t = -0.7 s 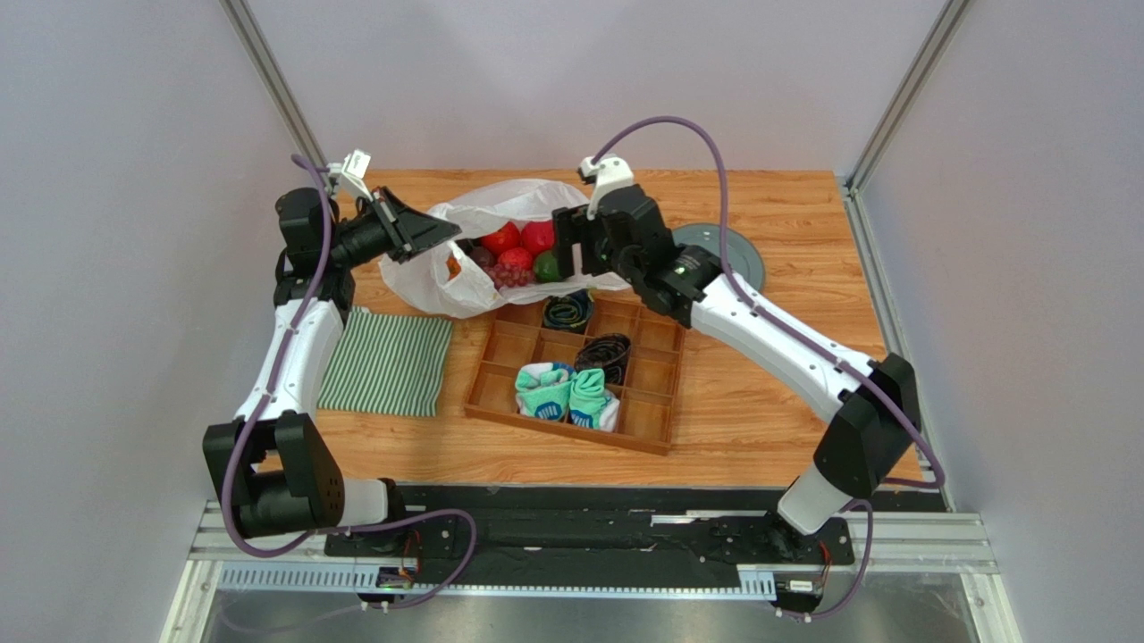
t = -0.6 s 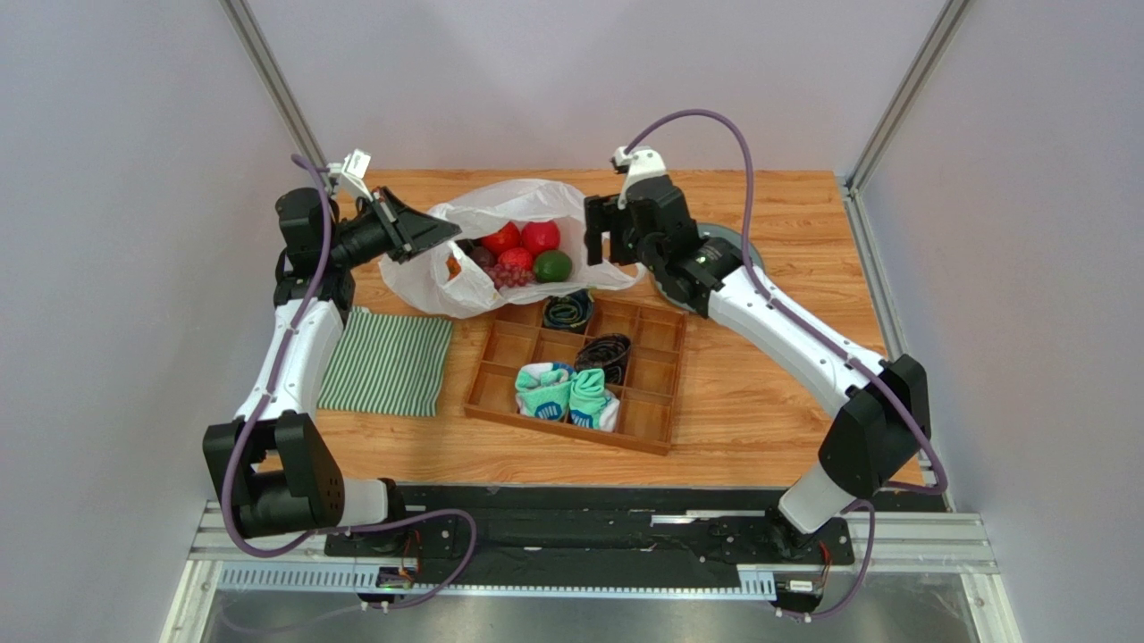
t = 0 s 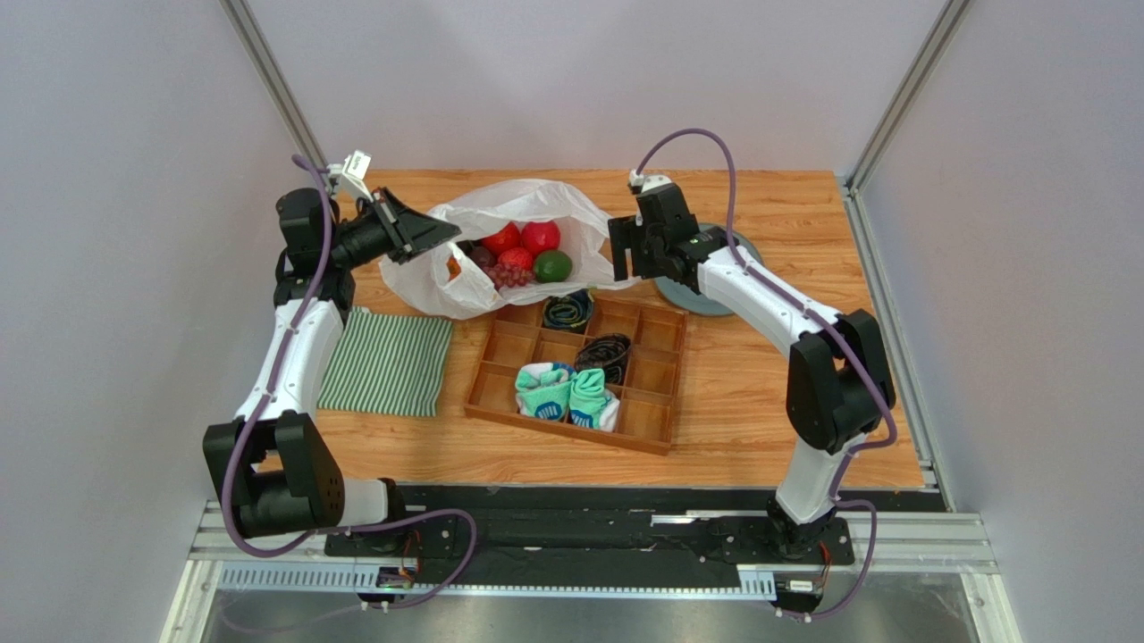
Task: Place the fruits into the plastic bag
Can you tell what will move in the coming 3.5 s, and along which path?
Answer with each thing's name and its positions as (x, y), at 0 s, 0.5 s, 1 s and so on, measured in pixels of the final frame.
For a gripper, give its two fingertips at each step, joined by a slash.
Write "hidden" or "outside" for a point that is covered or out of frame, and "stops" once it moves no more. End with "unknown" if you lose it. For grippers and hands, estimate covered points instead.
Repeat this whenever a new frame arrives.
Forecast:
white plastic bag: (506, 248) (523, 206) (539, 221) (547, 209) (567, 208) stops
left gripper: (461, 227)/(459, 232) (425, 154)/(424, 159) (427, 149)/(425, 155) (432, 132)/(430, 137) (452, 136)/(449, 141) (454, 134)/(447, 142) (447, 140)/(438, 153) (432, 181)/(418, 214)
right gripper: (620, 280)/(638, 277) (638, 162)/(647, 169) (651, 159)/(657, 167) (668, 153)/(675, 160) (689, 158)/(697, 163) (679, 168)/(697, 171) (668, 190)/(700, 193) (702, 232)/(739, 239)

